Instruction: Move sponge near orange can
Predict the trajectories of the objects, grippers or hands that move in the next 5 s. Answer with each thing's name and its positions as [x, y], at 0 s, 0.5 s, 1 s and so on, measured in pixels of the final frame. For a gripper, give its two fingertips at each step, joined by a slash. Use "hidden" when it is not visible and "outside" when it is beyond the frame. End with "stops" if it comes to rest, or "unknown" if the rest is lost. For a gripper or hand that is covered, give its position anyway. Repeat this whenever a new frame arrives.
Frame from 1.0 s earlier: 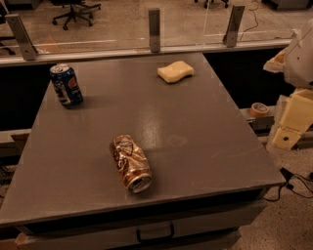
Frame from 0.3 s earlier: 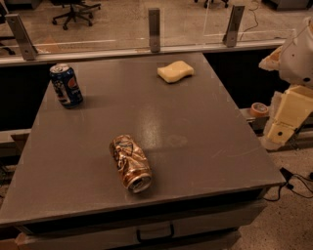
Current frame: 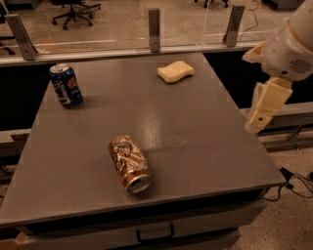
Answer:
yellow sponge: [176, 72] [176, 72] [176, 72] [176, 72] [176, 72] [176, 72] [176, 72] [174, 73] [169, 75] [169, 88] [174, 105]
robot gripper: [250, 129]/[244, 58] [218, 106]/[220, 45] [205, 99]/[211, 43] [199, 97]/[208, 46] [187, 92]/[204, 50] [177, 85]/[200, 52] [167, 80]/[192, 58] [167, 77]/[184, 62] [167, 75]/[176, 66] [173, 79]/[175, 72] [176, 94]/[176, 87]

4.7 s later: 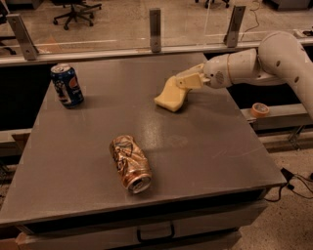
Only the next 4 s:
yellow sponge: [174, 93] [174, 110] [170, 120] [164, 126] [160, 127] [159, 129] stops
robot gripper: [177, 83]/[178, 76] [175, 99]/[175, 92] [170, 107]/[169, 100] [163, 112]/[162, 105] [158, 113]/[157, 106] [160, 117]/[156, 106] [170, 119]/[164, 98] [190, 115]/[187, 82] [219, 100]/[230, 56]

